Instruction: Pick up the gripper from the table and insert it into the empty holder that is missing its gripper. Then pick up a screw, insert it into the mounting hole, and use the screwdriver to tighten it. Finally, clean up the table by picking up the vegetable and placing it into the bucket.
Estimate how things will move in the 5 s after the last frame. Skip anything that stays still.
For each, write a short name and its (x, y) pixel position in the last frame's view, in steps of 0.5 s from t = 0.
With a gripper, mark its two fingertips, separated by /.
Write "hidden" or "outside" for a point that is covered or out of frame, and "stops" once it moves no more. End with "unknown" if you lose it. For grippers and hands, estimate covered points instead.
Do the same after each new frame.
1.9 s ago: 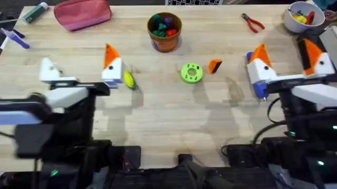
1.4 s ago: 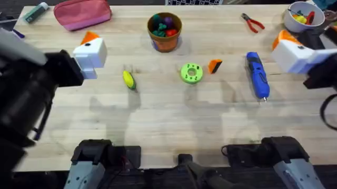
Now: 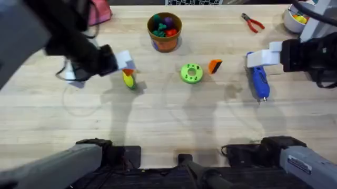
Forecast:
left gripper: (85, 84)/(132, 73) (98, 83)/(132, 77) (110, 83)/(133, 80) (119, 80)/(132, 80) (115, 65)/(132, 68) (110, 54)/(133, 59) (105, 46)/(137, 51) (100, 38)/(141, 44) (96, 31)/(142, 37) (94, 26)/(141, 30) (78, 21)/(135, 25)

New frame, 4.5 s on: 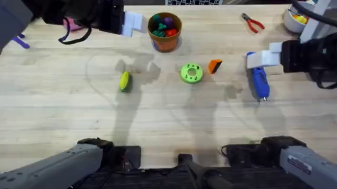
left gripper: (94, 26)/(141, 30) (78, 21)/(135, 25) (81, 33)/(139, 40) (90, 51)/(145, 62) (96, 54)/(150, 68) (108, 57)/(158, 79) (127, 67)/(167, 98) (129, 69)/(167, 99) (130, 70)/(168, 101) stops

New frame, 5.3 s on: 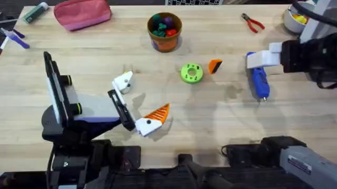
orange gripper finger with black pad: (215, 66) (215, 66) (215, 66) (215, 66) (215, 66) (215, 66) (215, 66) (215, 66) (214, 66) (214, 47) (206, 33)
right gripper: (254, 61)/(295, 62) (254, 61)/(295, 62) (254, 61)/(295, 62) (247, 58)/(286, 56) (218, 59)/(248, 55) (208, 63)/(234, 57) (207, 66)/(229, 60) (211, 66)/(224, 63) (215, 65)/(221, 65) (215, 46)/(219, 48) (208, 31)/(212, 36)

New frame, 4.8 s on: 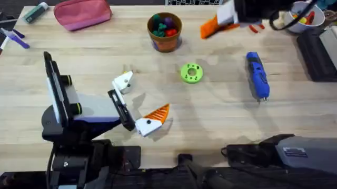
orange gripper finger with black pad: (213, 28) (196, 41) (178, 53) (161, 66) (153, 76) (147, 80) (144, 81) (141, 81) (137, 81) (133, 80) (132, 80)
right gripper: (214, 27)/(218, 30) (199, 39)/(203, 44) (184, 50)/(187, 57) (168, 62)/(172, 71) (161, 71)/(164, 79) (156, 76)/(160, 83) (153, 76)/(156, 83) (149, 76)/(153, 83) (145, 75)/(149, 82) (139, 74)/(144, 81) (138, 74)/(143, 81)

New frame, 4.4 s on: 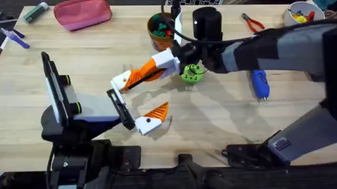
left gripper: (131, 70)/(168, 101) (130, 70)/(168, 101) (130, 70)/(168, 101) (130, 70)/(168, 101) (130, 70)/(168, 101) (130, 70)/(168, 101) (135, 72)/(169, 102) (152, 77)/(169, 103) stops
right gripper: (140, 74)/(144, 81) (139, 74)/(143, 81) (138, 74)/(142, 82) (137, 75)/(142, 82) (137, 75)/(142, 82) (137, 75)/(142, 82) (134, 72)/(144, 81) (138, 67)/(153, 78) (168, 61)/(187, 71) (196, 56)/(227, 60) (190, 60)/(218, 69)

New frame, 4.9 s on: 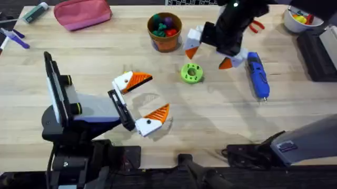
small black screw: (198, 68) (198, 68) (198, 68) (198, 68) (198, 68) (198, 68) (198, 68) (198, 68) (199, 67) (199, 67) (193, 40)
right gripper: (190, 59)/(219, 68) (190, 62)/(216, 70) (190, 64)/(213, 72) (191, 66)/(209, 73) (191, 66)/(205, 72) (191, 66)/(203, 71) (191, 67)/(203, 72) (195, 68)/(200, 70) (197, 67)/(200, 69) (198, 65)/(201, 67) (192, 38)/(196, 39)

